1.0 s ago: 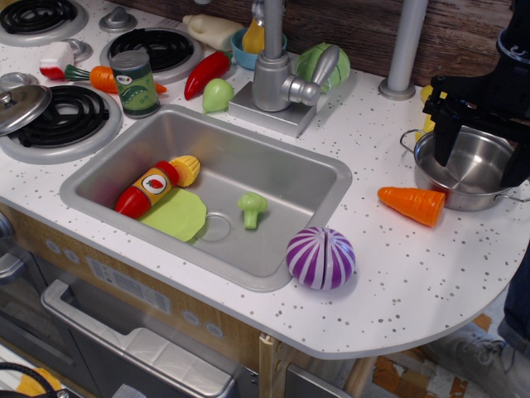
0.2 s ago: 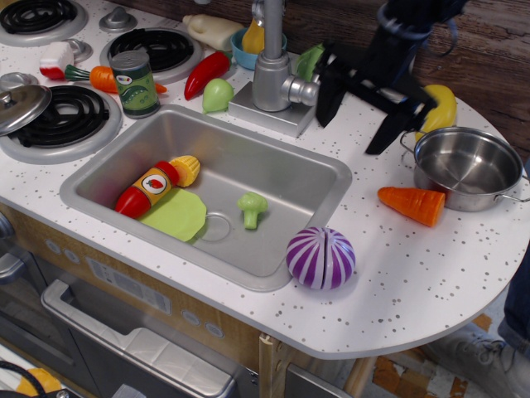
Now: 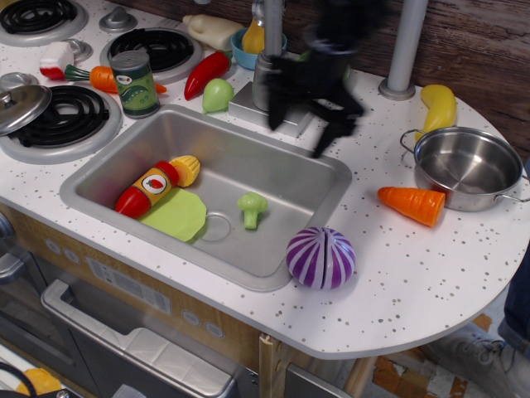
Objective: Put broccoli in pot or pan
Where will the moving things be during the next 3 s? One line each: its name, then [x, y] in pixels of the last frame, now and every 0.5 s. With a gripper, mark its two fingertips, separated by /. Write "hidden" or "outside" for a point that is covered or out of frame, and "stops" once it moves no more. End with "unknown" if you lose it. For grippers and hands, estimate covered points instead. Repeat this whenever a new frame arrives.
green toy broccoli: [252, 208] [252, 208] [252, 208] [252, 208] [253, 209] [330, 151] [463, 90]
black robot gripper: [273, 129]/[316, 157] [227, 165]/[269, 187] [226, 196]/[264, 216] [223, 213]/[257, 232] [234, 219]/[259, 233] [306, 160]/[338, 178] [431, 103]/[470, 120]

